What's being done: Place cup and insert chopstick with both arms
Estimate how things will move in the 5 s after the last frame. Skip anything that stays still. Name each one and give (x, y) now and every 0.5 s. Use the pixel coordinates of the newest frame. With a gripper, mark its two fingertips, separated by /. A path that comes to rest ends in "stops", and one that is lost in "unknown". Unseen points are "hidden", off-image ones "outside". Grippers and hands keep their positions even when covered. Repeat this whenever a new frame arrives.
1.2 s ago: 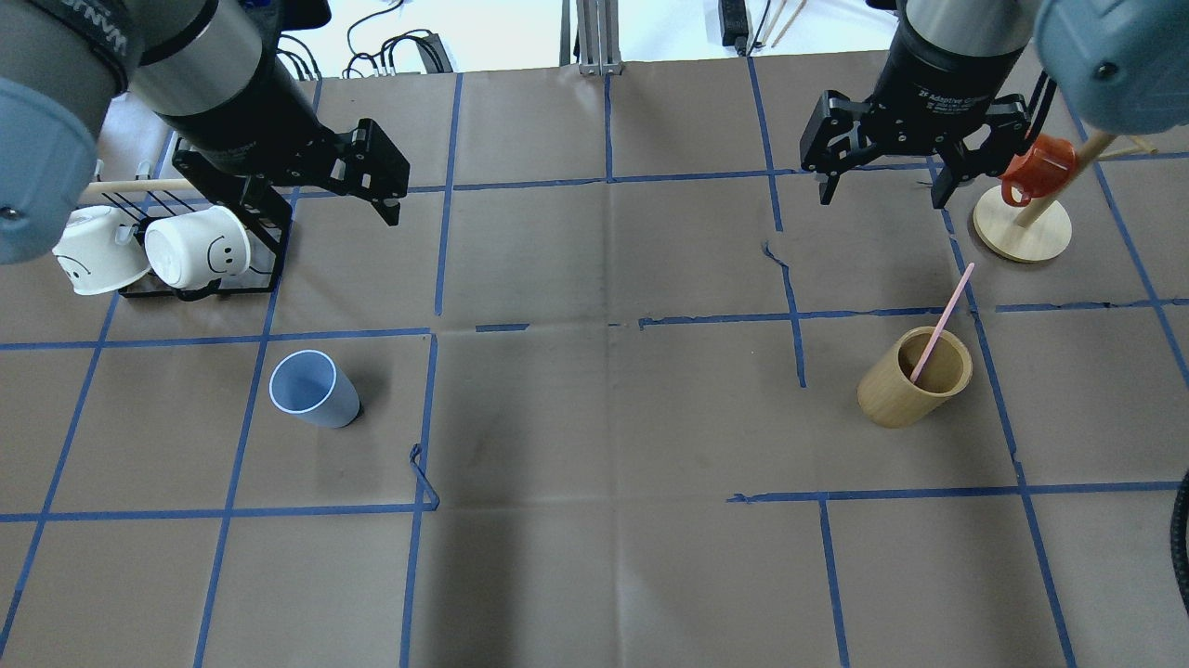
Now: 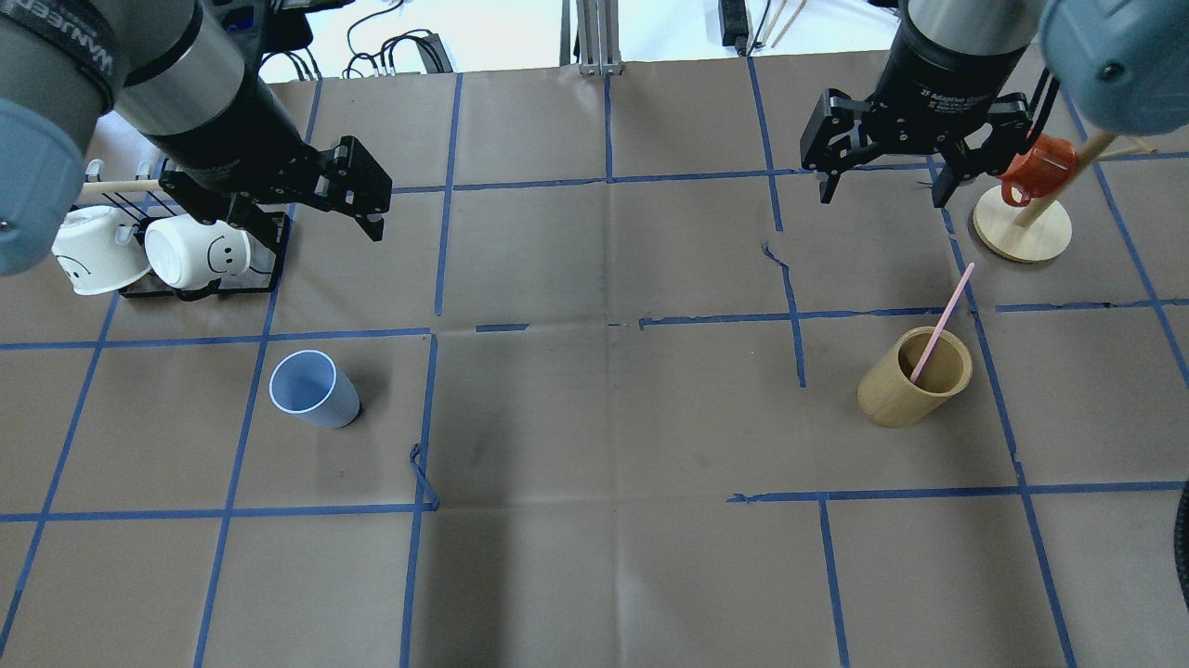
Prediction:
light blue cup: (314, 390) (314, 390) (314, 390) (314, 390) (318, 388) (355, 374) (453, 340) (550, 307) (598, 292) (604, 294) (607, 295)
pink chopstick: (938, 330) (938, 330) (938, 330) (938, 330) (938, 330) (939, 331) (941, 334) (943, 336) (961, 310) (993, 258) (964, 226)
robot's left gripper: (280, 240)/(376, 234) (272, 302)/(355, 299) (289, 369)/(361, 367) (307, 381)/(370, 378) (330, 381)/(361, 380) (373, 358)/(376, 358) (515, 304)/(519, 302) (614, 273)/(617, 272) (616, 285)/(629, 280) (586, 268)/(647, 245) (475, 246)/(561, 229)
robot's right gripper: (828, 195)/(931, 200) (840, 195)/(942, 198) (949, 182)/(1050, 181) (989, 187)/(1090, 187) (958, 230)/(1050, 230) (929, 280)/(1014, 283) (921, 294)/(1004, 297) (947, 294)/(972, 295) (963, 277)/(970, 277) (1012, 196)/(1019, 196) (1018, 135)/(1026, 135)

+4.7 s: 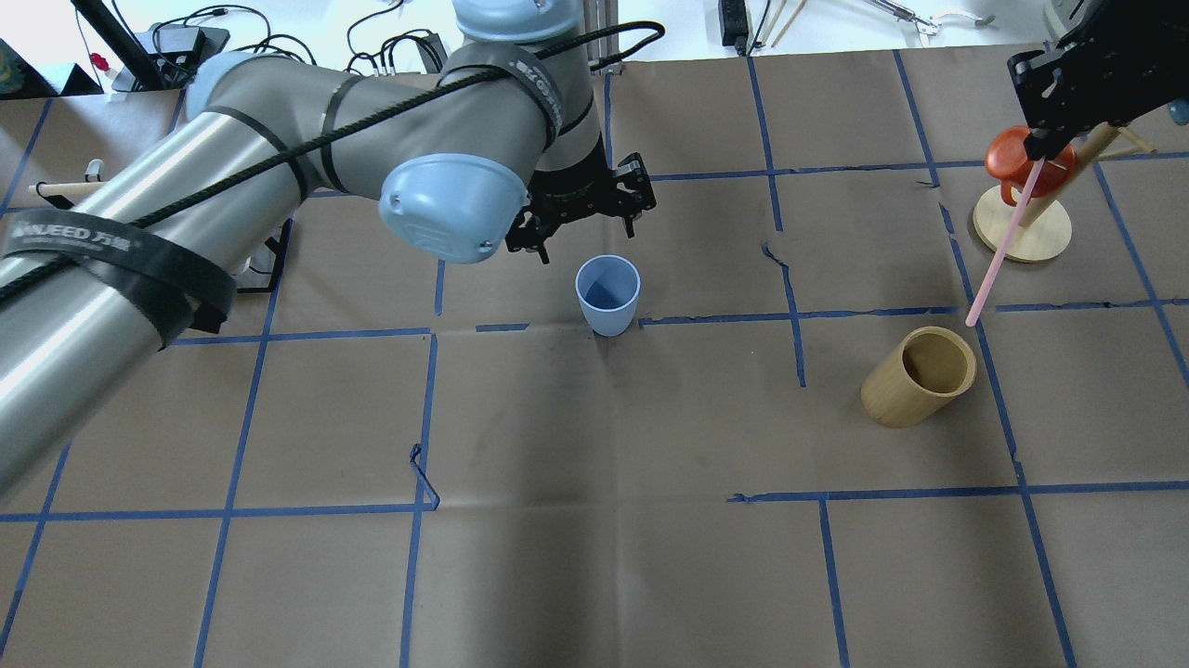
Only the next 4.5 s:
pink chopstick: (1009, 232) (920, 220) (785, 195) (664, 181) (619, 194) (610, 217) (612, 236) stops
robot's left gripper: (545, 255)/(621, 232) (415, 236)/(509, 227) (317, 224)/(418, 224) (269, 206)/(368, 212) (265, 213)/(365, 213) (265, 226)/(367, 222) stops
robot's right gripper: (1031, 154)/(1039, 154) (962, 134)/(969, 134) (801, 114)/(808, 114) (658, 108)/(665, 109) (620, 127)/(626, 128) (615, 164)/(620, 165) (618, 198)/(623, 199) (602, 191)/(644, 198) (643, 133)/(724, 144) (764, 169)/(860, 174)

